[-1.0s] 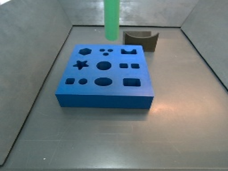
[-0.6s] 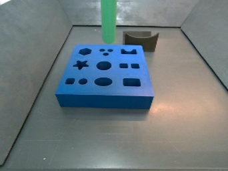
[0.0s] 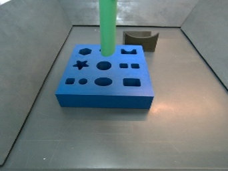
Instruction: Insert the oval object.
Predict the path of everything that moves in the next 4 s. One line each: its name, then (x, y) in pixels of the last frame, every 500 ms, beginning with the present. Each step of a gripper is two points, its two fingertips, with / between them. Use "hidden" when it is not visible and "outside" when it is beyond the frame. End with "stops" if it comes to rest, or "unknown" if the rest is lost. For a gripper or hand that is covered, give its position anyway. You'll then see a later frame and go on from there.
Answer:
green oval peg: (108, 18) (107, 29) (107, 39) (106, 44) (103, 49) (102, 51) (103, 56) (104, 63) (105, 71)
robot gripper: outside (113, 18)/(97, 12) (110, 33)/(102, 24) (104, 36)/(105, 27) (100, 41)/(105, 32) (99, 44)/(104, 35) (100, 49)/(105, 40) (101, 58)/(106, 48) (102, 66)/(106, 56)

